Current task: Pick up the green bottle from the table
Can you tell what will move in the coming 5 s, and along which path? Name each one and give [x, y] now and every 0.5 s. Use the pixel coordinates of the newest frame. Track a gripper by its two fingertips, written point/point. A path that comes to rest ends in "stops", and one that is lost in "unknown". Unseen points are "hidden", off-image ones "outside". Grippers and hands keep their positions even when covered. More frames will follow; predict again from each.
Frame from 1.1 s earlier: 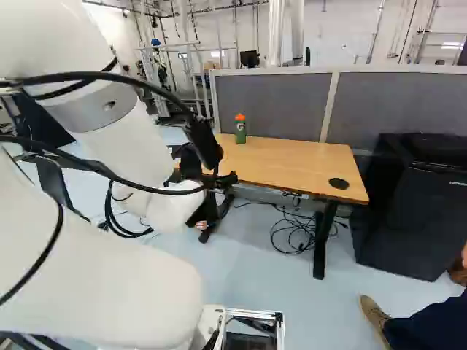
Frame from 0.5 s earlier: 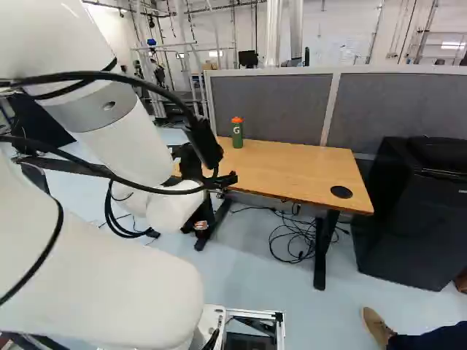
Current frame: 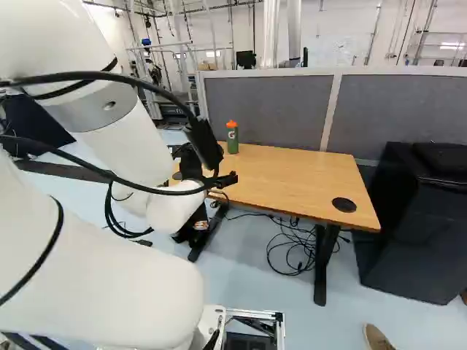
green bottle with orange cap: [232, 137] [228, 143] [227, 149] [233, 154] [231, 160] stops
robot's right gripper: [202, 173]/[234, 174] [202, 173]/[234, 174] [202, 173]/[234, 174] [202, 173]/[234, 174] [202, 173]/[235, 174] [203, 172]/[235, 173] [206, 168]/[237, 168] [212, 162]/[242, 163] [218, 159]/[246, 160] [222, 158]/[248, 160] [222, 156]/[247, 157]

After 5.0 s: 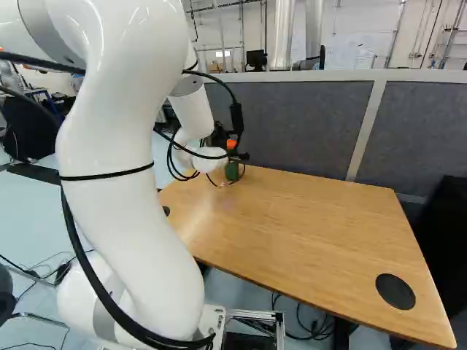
green bottle with orange cap: [231, 160] [231, 160] [231, 154] [230, 149] [226, 146] [221, 143] [217, 143] [214, 145] [214, 146] [214, 152] [215, 167]
robot's right gripper: [222, 156]/[247, 157] [235, 156]/[236, 156] [235, 152]/[235, 152] [234, 146]/[235, 146] [229, 142]/[230, 142] [224, 138]/[225, 138] [219, 140]/[220, 140] [217, 141]/[218, 141] [217, 141]/[218, 141] [217, 148]/[218, 148] [218, 164]/[219, 164]

